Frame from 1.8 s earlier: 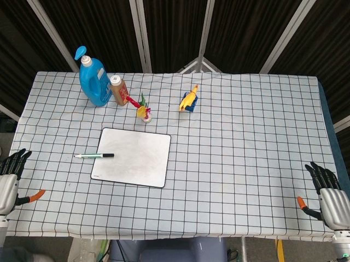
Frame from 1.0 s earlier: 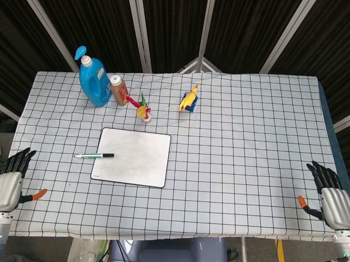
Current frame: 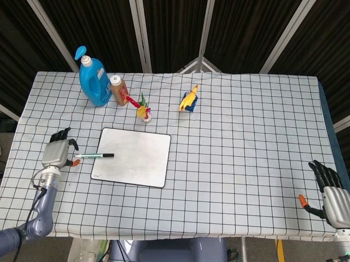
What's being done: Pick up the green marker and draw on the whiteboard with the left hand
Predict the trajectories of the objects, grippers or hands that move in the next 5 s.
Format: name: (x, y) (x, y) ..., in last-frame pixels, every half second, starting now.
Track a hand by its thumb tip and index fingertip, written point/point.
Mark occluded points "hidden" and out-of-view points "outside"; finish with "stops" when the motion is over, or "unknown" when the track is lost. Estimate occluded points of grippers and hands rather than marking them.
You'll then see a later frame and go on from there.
green marker with black cap: (95, 156) (95, 156) (95, 156) (99, 153) (113, 146) (133, 144) (136, 145) (139, 147) (144, 147) (148, 145) (148, 145)
left robot hand: (80, 160)/(78, 150) (93, 158)/(93, 150) (95, 158)/(95, 151) (100, 155)/(100, 149) (114, 149)/(113, 143) (133, 147)/(132, 142) (137, 149)/(135, 143) (140, 150)/(139, 144) (144, 150)/(143, 145) (148, 148)/(147, 144) (148, 148)/(148, 143)

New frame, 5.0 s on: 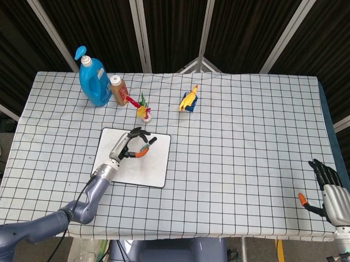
green marker with black cap: (148, 145) (149, 147) (141, 144) (136, 142) (137, 143) (143, 145) (147, 147) (148, 147) (148, 148) (142, 151) (134, 153)
left robot hand: (148, 148)/(148, 143) (149, 150)/(148, 145) (142, 148)/(141, 143) (136, 146)/(135, 141) (138, 146)/(137, 141) (143, 148)/(142, 144) (147, 150)/(146, 146) (148, 151)/(147, 146) (148, 152)/(147, 147) (142, 154)/(141, 150) (134, 156)/(133, 151)

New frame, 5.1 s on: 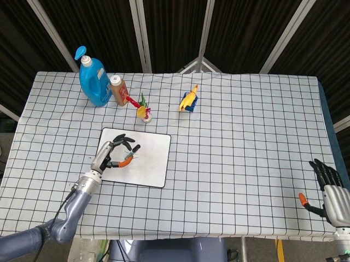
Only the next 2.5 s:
green marker with black cap: (132, 153) (113, 154) (94, 154) (93, 156) stops
left robot hand: (133, 156)/(131, 151) (113, 156)/(113, 151) (94, 156)/(94, 151) (94, 159)/(93, 153) (89, 165)/(86, 148) (75, 175)/(69, 138)

